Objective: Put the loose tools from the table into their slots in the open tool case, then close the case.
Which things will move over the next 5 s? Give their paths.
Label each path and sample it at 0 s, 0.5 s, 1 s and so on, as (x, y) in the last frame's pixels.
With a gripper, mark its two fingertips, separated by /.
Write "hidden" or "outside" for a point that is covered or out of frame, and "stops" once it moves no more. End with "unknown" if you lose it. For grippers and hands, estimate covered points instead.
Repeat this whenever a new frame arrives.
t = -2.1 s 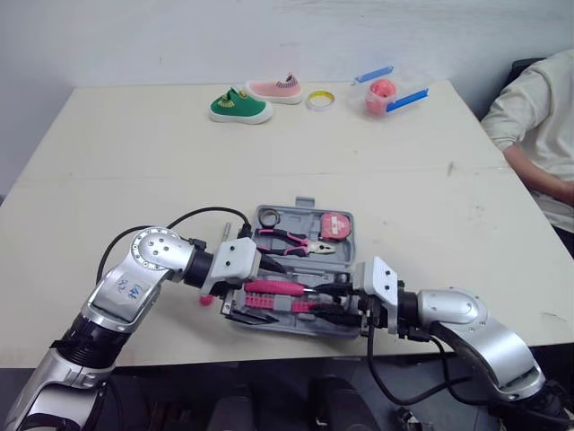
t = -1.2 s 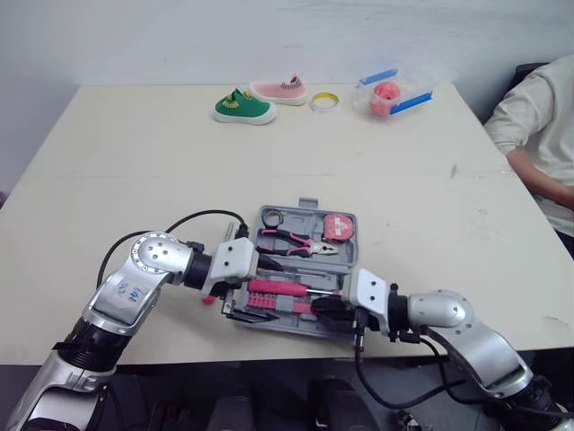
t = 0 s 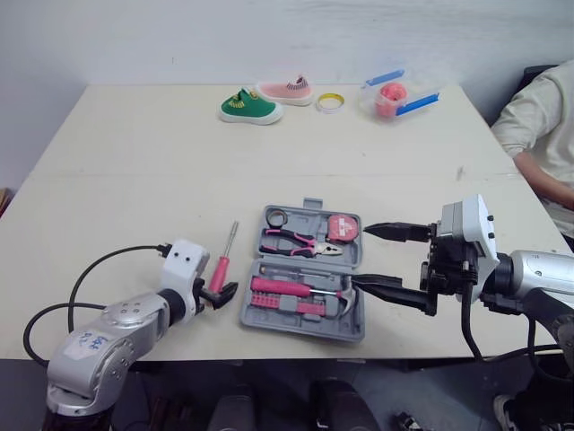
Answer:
pink-handled screwdriver: (223, 264) (199, 239) (296, 298) (299, 311) (301, 321) stops
left gripper: (205, 279)/(238, 283) (186, 246)/(201, 251) (274, 288)/(274, 307) (279, 301)/(276, 316) (285, 284)/(275, 330) (292, 313)/(290, 321) (294, 316)/(291, 323) (268, 276)/(266, 281) (262, 253)/(260, 256) (262, 259)/(258, 265) (261, 248)/(256, 253)
right gripper: (363, 229)/(350, 279) (361, 225)/(347, 279) (370, 284)/(363, 336) (373, 286)/(362, 338) (372, 287)/(361, 338) (370, 286)/(358, 337) (365, 287)/(353, 339) (372, 274)/(368, 296) (357, 266)/(358, 269) (355, 262)/(356, 266) (348, 252)/(351, 256)

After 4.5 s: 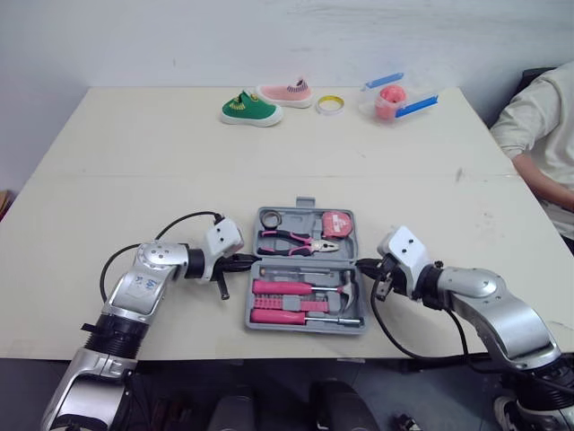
grey plastic tool case: (307, 270) (304, 270) (300, 270) (300, 269) (300, 261) (303, 249) (306, 248) (299, 277) (300, 296) (305, 295) (308, 282)
pink-handled screwdriver: (305, 319) (302, 319) (299, 319) (299, 318) (299, 312) (302, 301) (302, 297) hidden hidden hidden hidden
left gripper: (262, 259)/(258, 265) (261, 248)/(256, 253) (260, 238)/(255, 241) (260, 236)/(256, 240) (260, 230)/(257, 234) (260, 220)/(257, 224) (257, 218)/(254, 224) (218, 253)/(225, 274) (202, 253)/(210, 272) (254, 234)/(254, 238) (270, 244)/(269, 248)
right gripper: (355, 262)/(356, 266) (348, 252)/(351, 256) (342, 242)/(346, 246) (345, 240)/(348, 244) (349, 233)/(350, 237) (353, 223)/(354, 227) (359, 226)/(358, 230) (379, 263)/(368, 286) (372, 316)/(364, 334) (345, 338)/(344, 342) (346, 308)/(345, 312)

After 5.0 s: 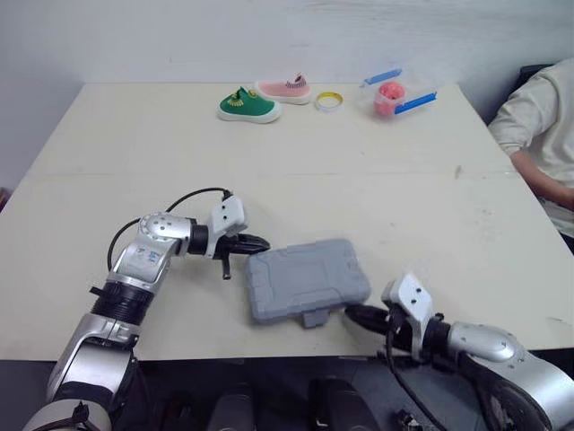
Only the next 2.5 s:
grey plastic tool case: (308, 282) (308, 279) (309, 276) (307, 274) (303, 271) (300, 269)
left gripper: (270, 244)/(269, 248) (286, 253)/(285, 256) (302, 261)/(301, 264) (300, 263)/(298, 272) (269, 257)/(267, 278) (250, 253)/(248, 281)
right gripper: (346, 308)/(345, 312) (342, 306)/(342, 310) (339, 303)/(338, 307) (345, 296)/(343, 305) (366, 282)/(361, 306) (379, 274)/(372, 306)

